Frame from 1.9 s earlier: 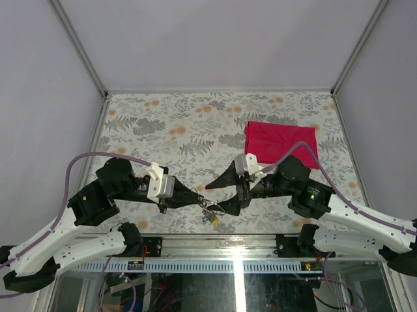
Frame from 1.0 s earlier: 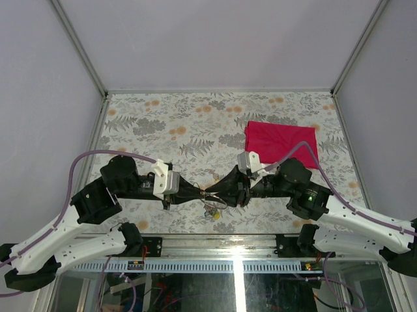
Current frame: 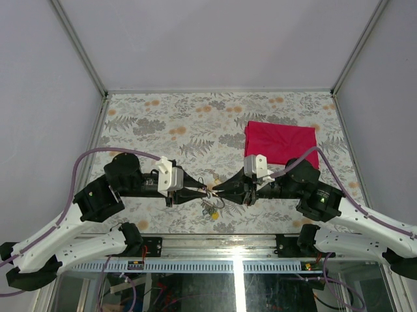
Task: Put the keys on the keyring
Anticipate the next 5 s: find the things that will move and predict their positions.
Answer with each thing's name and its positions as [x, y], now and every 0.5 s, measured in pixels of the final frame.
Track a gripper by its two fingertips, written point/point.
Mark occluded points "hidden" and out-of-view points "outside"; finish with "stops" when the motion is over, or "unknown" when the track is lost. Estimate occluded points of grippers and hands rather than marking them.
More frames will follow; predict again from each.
large metal keyring: [213, 199] [213, 194] [219, 201] stops
key with green tag: [211, 211] [213, 210] [223, 210] [216, 204] stops
key with yellow tag: [214, 215] [216, 214] [223, 218] [208, 209] stops
key with blue tag: [206, 211] [208, 210] [217, 188] stops
key with black tag: [208, 209] [208, 209] [221, 196] [215, 190] stops
robot's left gripper: [208, 189]/[208, 195] [204, 184]/[205, 194] [199, 172]/[202, 185] [197, 165]/[204, 174] stops
robot's right gripper: [212, 192]/[212, 189] [215, 185]/[216, 181] [223, 168]/[223, 168] [234, 170]/[236, 168] [240, 198]/[244, 196] [237, 208]/[241, 205] [235, 209]/[240, 205] [233, 210]/[238, 206] [233, 209]/[236, 206] [230, 208]/[235, 202] [236, 207]/[239, 203]

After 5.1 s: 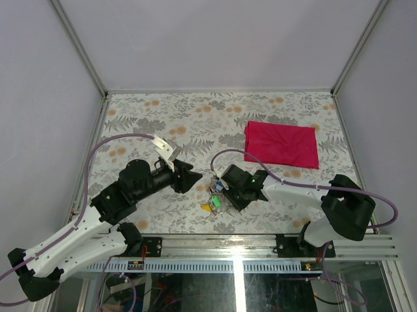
large metal keyring: [219, 203] [218, 203] [217, 203] [217, 203] [217, 203] [219, 198] [221, 192] [223, 186] stops
key with green tag: [216, 203] [215, 203] [215, 203] [215, 203] [215, 203] [220, 204] [225, 205] [231, 205] stops
key with yellow tag: [208, 209] [207, 209] [207, 209] [207, 209] [207, 209] [211, 203] [216, 196] [222, 189] [224, 190] [223, 194] hidden
key with blue tag: [219, 186] [218, 186] [218, 186] [218, 185] [218, 185] [222, 187] [226, 189] [230, 191] [229, 193] [227, 197] [228, 199]
key with black tag: [214, 189] [213, 189] [213, 188] [214, 188] [214, 188] [218, 190] [222, 192] [227, 194] [227, 196] [223, 200] [225, 202]
robot's left gripper: [194, 166]/[202, 173] [194, 166]/[202, 173] [193, 166]/[201, 173] [193, 166]/[201, 173] [193, 166]/[200, 173] [193, 166]/[200, 173] [191, 166]/[201, 177] [199, 164]/[211, 180] [214, 167]/[224, 190] [223, 173]/[227, 185] [229, 179]/[231, 187]
robot's right gripper: [236, 207]/[239, 204] [234, 208]/[238, 204] [224, 210]/[230, 205] [232, 205]/[236, 201] [233, 209]/[237, 205] [232, 209]/[232, 209] [231, 196]/[231, 196] [232, 183]/[232, 183] [234, 183]/[234, 183] [232, 187]/[232, 187] [233, 190]/[233, 190]

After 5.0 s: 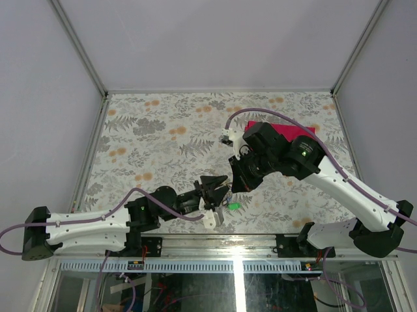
large metal keyring: [225, 187] [225, 189] [228, 183] [225, 181] [225, 181] [223, 183] [223, 181] stops
key with blue tag: [228, 199] [231, 201] [230, 196] [227, 195] [226, 195] [224, 194] [223, 195] [224, 196] hidden hidden [227, 190]
robot's left gripper: [229, 179]/[231, 187] [232, 188]/[232, 189] [229, 177]/[230, 179] [230, 173]/[231, 175] [230, 174]/[231, 176] [225, 168]/[230, 177] [227, 170]/[231, 179] [229, 170]/[232, 177] stops
robot's right gripper: [233, 190]/[233, 190] [234, 190]/[234, 190] [237, 176]/[244, 169] [233, 172]/[238, 168] [232, 172]/[232, 172] [231, 173]/[231, 173] [232, 168]/[232, 168] [232, 168]/[232, 168] [231, 169]/[231, 169] [232, 170]/[232, 170] [233, 169]/[237, 165]

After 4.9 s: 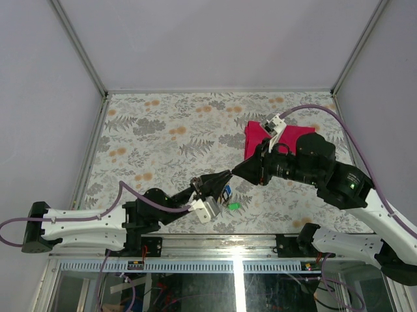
large metal keyring: [222, 179] [224, 179] [222, 180] [208, 177] [203, 178] [203, 178] [203, 178] [203, 178] [203, 178] [203, 179] [203, 183]
key with green tag: [231, 205] [231, 205] [231, 205] [231, 205] [231, 205] [231, 205] [231, 206] [230, 208] [228, 210] [229, 204] [231, 185]
key with yellow tag: [224, 195] [225, 185] hidden hidden hidden hidden hidden hidden hidden hidden hidden
robot's left gripper: [231, 172]/[232, 174] [231, 173]/[232, 175] [227, 178]/[228, 180] [211, 175]/[212, 177] [207, 175]/[208, 177] [207, 175]/[207, 177] [207, 175]/[208, 177] [207, 175]/[207, 176] [207, 175]/[207, 176] [207, 176]/[207, 178] [207, 181]/[207, 183]
robot's right gripper: [232, 170]/[235, 167] [242, 163]/[247, 159] [245, 161]/[253, 157] [242, 176]/[251, 174] [233, 199]/[239, 198] [228, 200]/[233, 200] [227, 203]/[231, 202] [225, 205]/[228, 204] [226, 205]/[226, 205] [228, 199]/[228, 199] [233, 179]/[233, 179]

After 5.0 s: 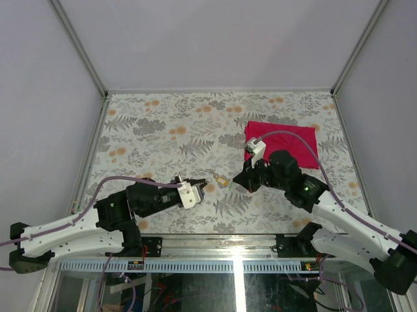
large metal keyring: [203, 183] [209, 189] [213, 193] [214, 195] [214, 197] [215, 198] [215, 199] [215, 199] [214, 193] [208, 184] [211, 182]
key with green tag: [231, 185] [228, 185] [225, 188] [223, 194] [224, 198] [223, 200] [221, 201] [219, 201] [218, 197] [215, 189] [215, 187]
robot's left gripper: [206, 181]/[207, 183] [218, 186]/[218, 188] [219, 193]/[219, 195] [221, 195]/[221, 197] [221, 196]/[221, 198] [221, 197]/[221, 199] [221, 198]/[221, 200] [220, 198]/[220, 200] [219, 192]/[219, 194] [213, 181]/[214, 183] [214, 179]/[214, 181]
robot's right gripper: [233, 179]/[233, 179] [228, 170]/[228, 170] [225, 182]/[225, 182] [222, 188]/[222, 188] [223, 193]/[223, 193] [225, 196]/[225, 196] [224, 199]/[224, 199] [226, 202]/[226, 202] [227, 202]/[225, 197] [231, 192]/[234, 180] [220, 184]/[223, 170]

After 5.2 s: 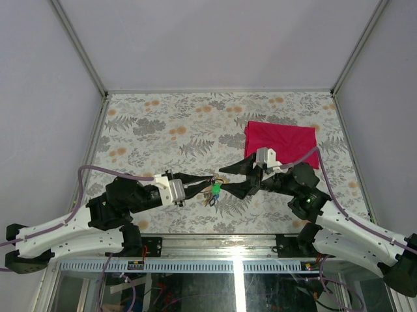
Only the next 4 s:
large metal keyring: [213, 183] [209, 180] [209, 173] [221, 161] [230, 174] [216, 180] [189, 181] stops
key with green tag: [216, 187] [214, 186] [214, 183] [221, 176] [229, 189] [218, 195] [197, 197] [191, 195] [190, 195]
key with yellow tag: [208, 198] [207, 196] [211, 191] [225, 182] [228, 192] [214, 200] [190, 205] [184, 204] [184, 204]
key with blue tag: [216, 196] [216, 193] [217, 188] [224, 180] [236, 192] [226, 200] [206, 202] [199, 201] [198, 201]
key with black tag: [212, 201] [213, 198] [214, 192] [221, 180] [232, 195] [220, 203] [197, 207] [190, 204] [189, 204]
robot's left gripper: [215, 179]/[215, 181] [214, 176]/[215, 178] [210, 173]/[213, 182] [193, 169]/[201, 190] [185, 156]/[202, 171] [161, 149]/[179, 151] [150, 151]/[170, 148] [136, 153]/[158, 147] [132, 157]/[154, 151]
robot's right gripper: [217, 184]/[219, 170] [216, 178]/[216, 178] [219, 171]/[219, 171] [232, 156]/[232, 156] [243, 173]/[243, 173] [228, 184]/[228, 184] [198, 185]/[198, 184] [189, 162]/[199, 159] [224, 147]/[244, 137]

